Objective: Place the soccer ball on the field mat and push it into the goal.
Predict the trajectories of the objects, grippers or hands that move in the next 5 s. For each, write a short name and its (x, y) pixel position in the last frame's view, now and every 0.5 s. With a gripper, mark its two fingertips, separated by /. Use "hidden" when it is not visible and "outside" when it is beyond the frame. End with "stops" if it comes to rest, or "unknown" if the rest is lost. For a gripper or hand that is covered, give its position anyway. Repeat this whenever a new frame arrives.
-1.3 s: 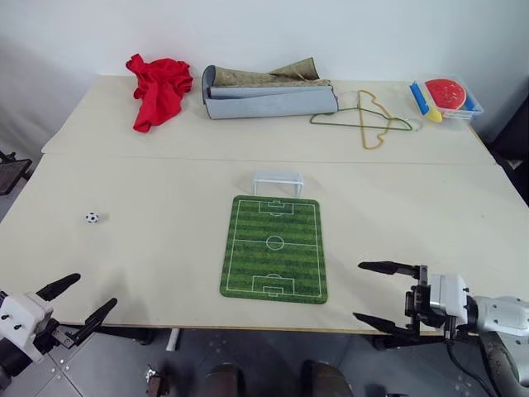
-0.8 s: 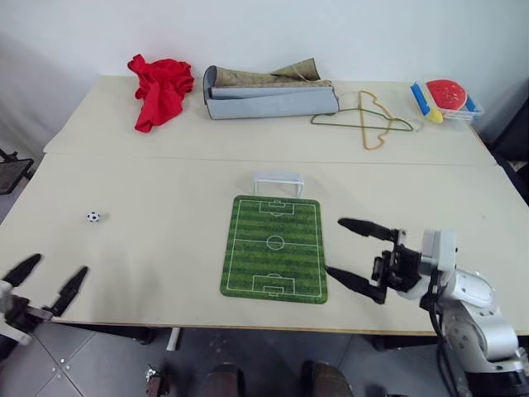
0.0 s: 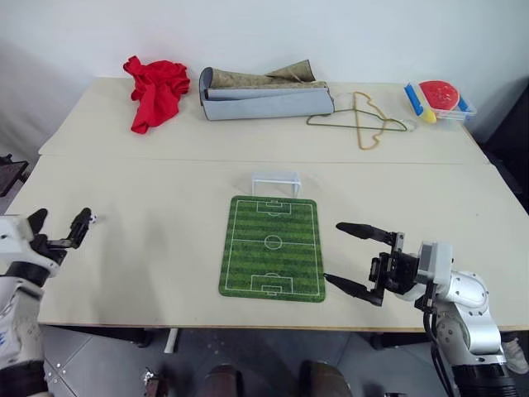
small soccer ball: (90, 218) hidden (131, 207) (223, 259) (258, 274) (268, 273) (270, 273) (269, 274) (269, 274) (269, 274) (268, 213)
left gripper: (45, 210)/(88, 209) (85, 209)/(114, 210) (123, 202)/(138, 208) (231, 253)/(234, 266) (268, 267)/(269, 289) (278, 265)/(279, 296) (270, 249)/(272, 286) (247, 267)/(249, 294) (222, 313)/(222, 321) (269, 289)/(269, 296) (270, 222)/(273, 227)
right gripper: (336, 226)/(323, 275) (339, 227)/(326, 276) (344, 229)/(330, 278) (372, 258)/(366, 311) (380, 269)/(375, 322) (379, 271)/(372, 322) (376, 269)/(367, 319) (374, 269)/(366, 319) (374, 272)/(368, 324) (382, 279)/(374, 328) (398, 259)/(371, 298)

